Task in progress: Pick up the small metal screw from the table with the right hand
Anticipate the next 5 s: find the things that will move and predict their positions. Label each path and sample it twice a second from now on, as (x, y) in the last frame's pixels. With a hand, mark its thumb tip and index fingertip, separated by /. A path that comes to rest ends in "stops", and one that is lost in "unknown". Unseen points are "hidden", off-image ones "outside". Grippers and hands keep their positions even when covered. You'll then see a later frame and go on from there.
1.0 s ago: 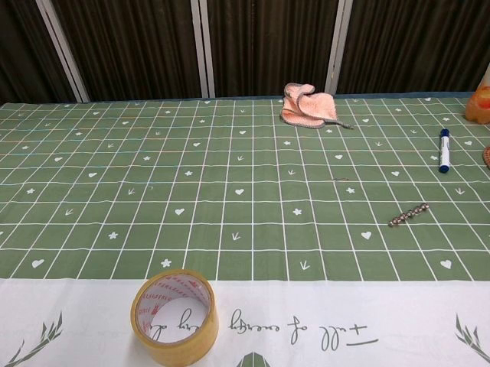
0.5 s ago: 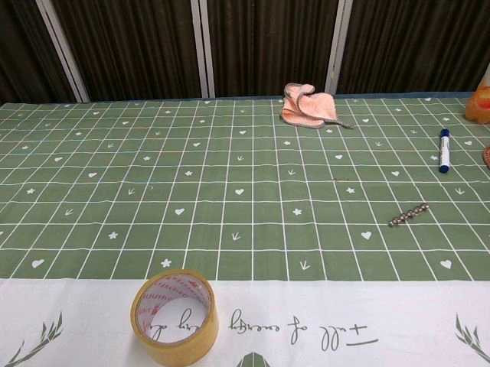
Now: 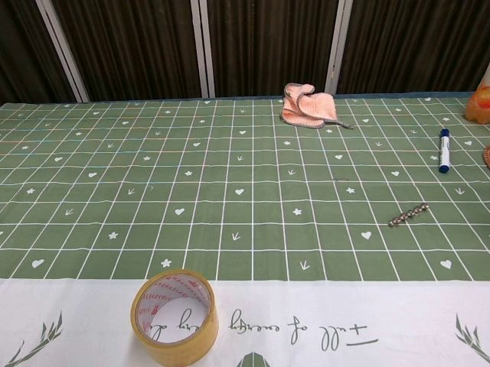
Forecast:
metal bead chain: (409, 215) (409, 215) (409, 215) (409, 215) (409, 214) (407, 215) (403, 213) (402, 211) (402, 211) (402, 211) (402, 207)
right robot hand: outside (471, 223)/(451, 180) (440, 225)/(422, 183) (411, 227)/(396, 188) (398, 225)/(386, 187) (390, 223)/(380, 186) (386, 220)/(379, 189) (383, 216)/(378, 192) (383, 217)/(379, 201) (383, 217)/(382, 207) (380, 207)/(382, 202)

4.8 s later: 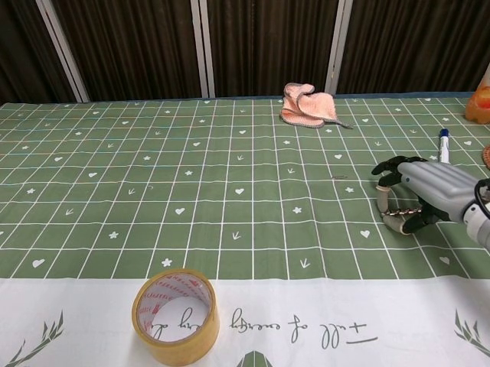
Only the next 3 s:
metal bead chain: (403, 212) (400, 199) (383, 165) (361, 152) (348, 153) (343, 153) (340, 152)
right robot hand: (383, 216)/(384, 211) (377, 193)/(380, 188) (368, 146)/(371, 147) (351, 126)/(354, 130) (339, 129)/(342, 132) (334, 129)/(338, 132) (332, 128)/(336, 131)

